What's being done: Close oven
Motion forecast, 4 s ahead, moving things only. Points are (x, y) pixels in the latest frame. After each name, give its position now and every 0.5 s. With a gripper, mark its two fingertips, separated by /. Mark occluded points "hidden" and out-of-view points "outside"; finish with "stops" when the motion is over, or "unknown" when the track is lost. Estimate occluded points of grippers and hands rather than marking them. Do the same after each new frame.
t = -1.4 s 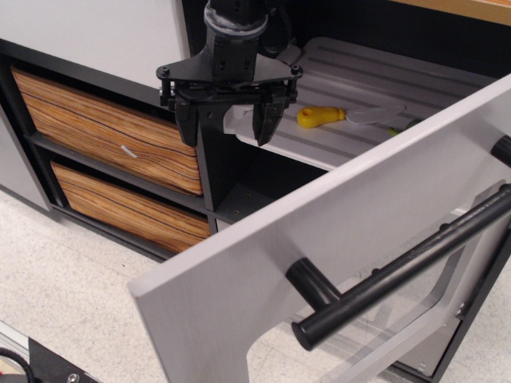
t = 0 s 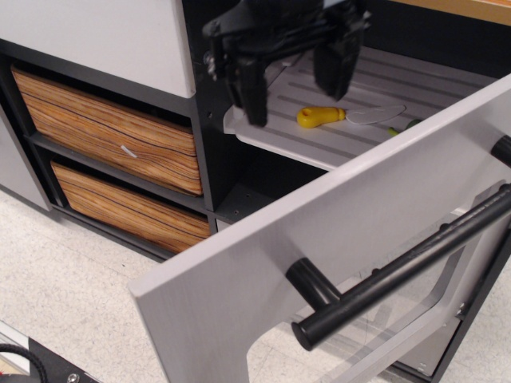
gray oven door with black handle: (343, 267) (343, 267) (343, 267) (343, 267) (323, 251) (311, 183) (331, 158) (339, 148) (339, 148)
black robot gripper: (258, 125)/(335, 99) (317, 127)/(400, 91) (376, 129)/(465, 83) (400, 196)/(491, 146) (370, 192)/(453, 145) (323, 136)/(393, 93) (304, 191)/(371, 165) (298, 199)/(361, 175) (297, 193)/(359, 168)

